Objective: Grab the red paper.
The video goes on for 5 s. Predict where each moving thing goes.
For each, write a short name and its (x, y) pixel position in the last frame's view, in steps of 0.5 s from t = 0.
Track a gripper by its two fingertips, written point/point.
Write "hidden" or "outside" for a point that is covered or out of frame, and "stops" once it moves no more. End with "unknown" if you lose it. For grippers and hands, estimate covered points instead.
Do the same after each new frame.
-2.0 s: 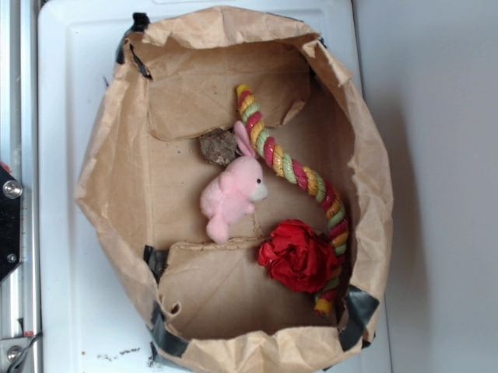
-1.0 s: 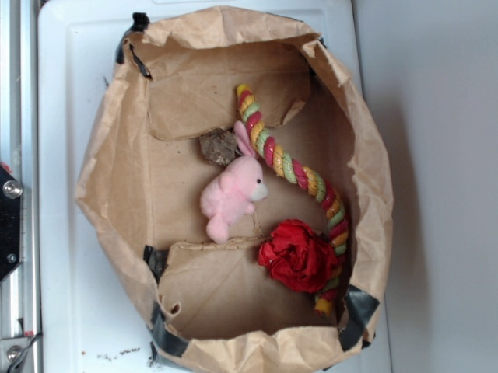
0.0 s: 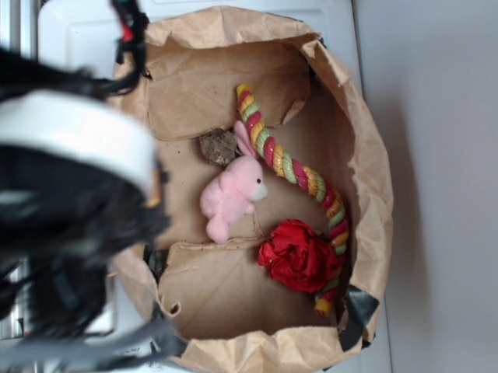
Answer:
black robot gripper: (76, 176)/(76, 263) (139, 152)/(139, 241) (191, 145)/(191, 233) (192, 145)/(192, 233) (194, 146)/(194, 234) (210, 149)/(210, 237) (276, 155)/(276, 243) (283, 168)/(278, 252) (284, 180)/(278, 260) (285, 192)/(277, 269) (290, 200)/(281, 274)

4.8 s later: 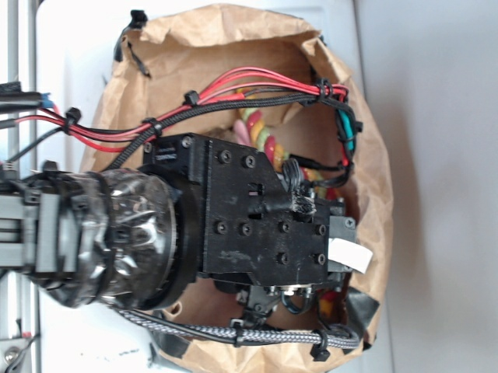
multicolored twisted rope: (307, 190) (312, 188) (322, 185) (334, 181) (332, 181) stops
black robot gripper: (286, 199)/(276, 274) (296, 203)/(287, 275) (308, 205)/(300, 274) (320, 207)/(313, 270) (321, 211)/(313, 265) (251, 190)/(243, 237) (274, 159)/(264, 219) (284, 154)/(273, 225) (289, 173)/(277, 250) (300, 191)/(289, 265) (313, 196)/(301, 267)

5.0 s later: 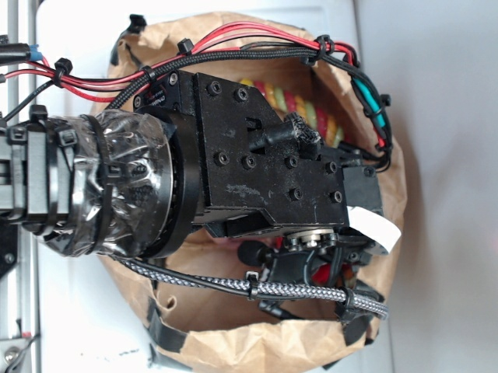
crumpled red paper: (314, 246) (314, 246) hidden hidden hidden hidden hidden (300, 236) stops
black robot gripper: (313, 196)/(301, 267) (317, 200)/(306, 270) (317, 205)/(308, 274) (313, 213)/(303, 279) (312, 216)/(302, 274) (314, 217)/(304, 266) (300, 190)/(289, 246) (282, 159)/(271, 228) (273, 178)/(262, 256) (272, 193)/(263, 274) (279, 197)/(271, 275)

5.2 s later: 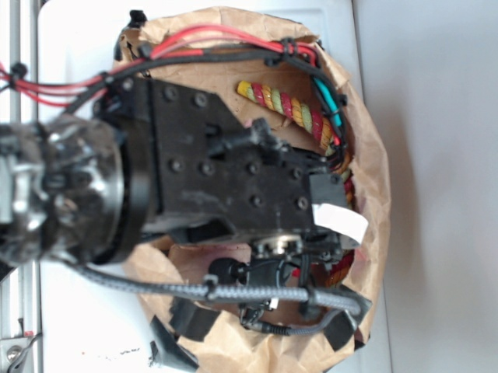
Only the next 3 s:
crumpled red paper: (300, 236) (303, 238) (306, 240) (309, 241) (309, 241) (302, 240) hidden
black robot gripper: (282, 197)/(275, 274) (295, 201)/(289, 273) (308, 204)/(303, 272) (315, 209)/(310, 270) (312, 221)/(307, 261) (298, 213)/(290, 252) (275, 179)/(270, 216)

